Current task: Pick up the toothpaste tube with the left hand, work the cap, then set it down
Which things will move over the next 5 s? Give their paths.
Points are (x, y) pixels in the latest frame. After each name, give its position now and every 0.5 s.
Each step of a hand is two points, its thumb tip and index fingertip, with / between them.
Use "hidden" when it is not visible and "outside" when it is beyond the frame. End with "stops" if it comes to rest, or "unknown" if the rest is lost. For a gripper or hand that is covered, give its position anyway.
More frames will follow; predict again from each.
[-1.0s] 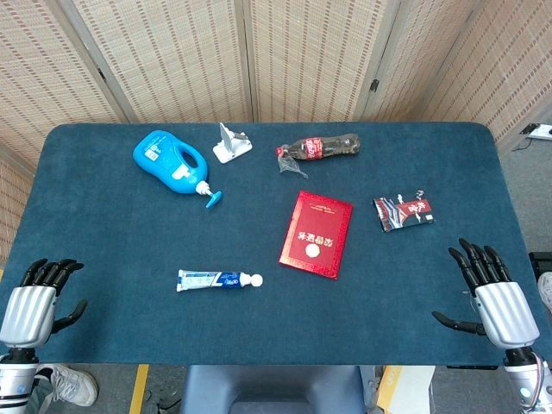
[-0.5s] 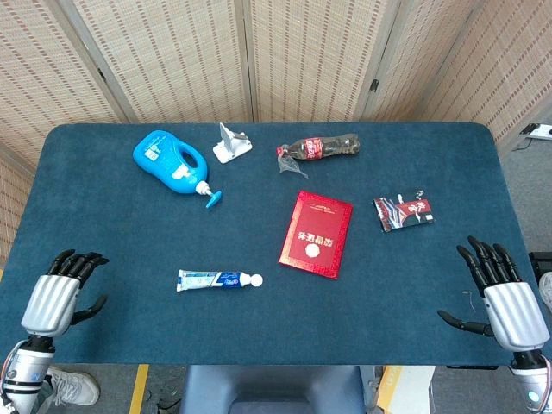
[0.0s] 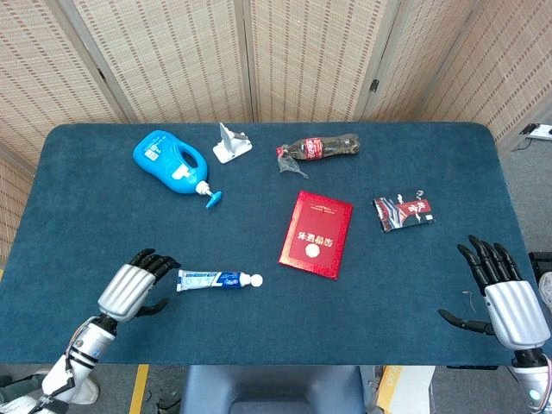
blue and white toothpaste tube: (217, 280) (217, 280) (217, 280) (217, 279) (217, 275) (221, 263) (241, 267) (245, 274) (246, 277) (243, 277) (236, 271)
left robot hand: (168, 299)/(181, 265) (189, 300)/(202, 267) (203, 296)/(213, 267) (207, 291)/(214, 268) (207, 285)/(210, 267) (209, 272)/(212, 257) (225, 276)/(229, 260) (228, 283)/(232, 267) (230, 286)/(234, 270) (228, 286)/(232, 270) (224, 281)/(227, 265)
right robot hand: (438, 310)/(458, 245) (440, 309)/(460, 244) (442, 310)/(463, 245) (443, 310)/(465, 245) (443, 310)/(466, 245) (421, 306)/(433, 238) (358, 291)/(354, 222) (322, 285)/(312, 217) (301, 281)/(284, 213) (291, 279)/(274, 212) (282, 286)/(267, 216)

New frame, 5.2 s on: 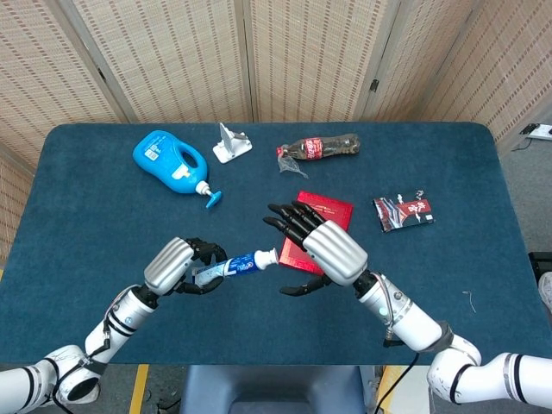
blue and white toothpaste tube: (234, 267) (244, 267) (248, 267) (247, 265) (245, 263) (243, 264) (240, 264) (237, 266) (227, 270) (217, 273) (216, 274)
left robot hand: (223, 278)/(223, 262) (235, 279)/(235, 262) (242, 278)/(241, 261) (241, 276)/(240, 260) (240, 274)/(239, 258) (239, 274)/(238, 258) (238, 273)/(237, 257) (228, 275)/(228, 260) (217, 277)/(224, 257) (202, 275)/(216, 245) (165, 262)/(173, 216)
right robot hand: (279, 291)/(263, 219) (257, 296)/(239, 224) (249, 295)/(231, 223) (247, 297)/(230, 224) (247, 298)/(229, 226) (243, 298)/(226, 225) (239, 299)/(222, 224) (257, 293)/(241, 216) (290, 285)/(280, 209) (324, 278)/(321, 203) (359, 274)/(361, 204)

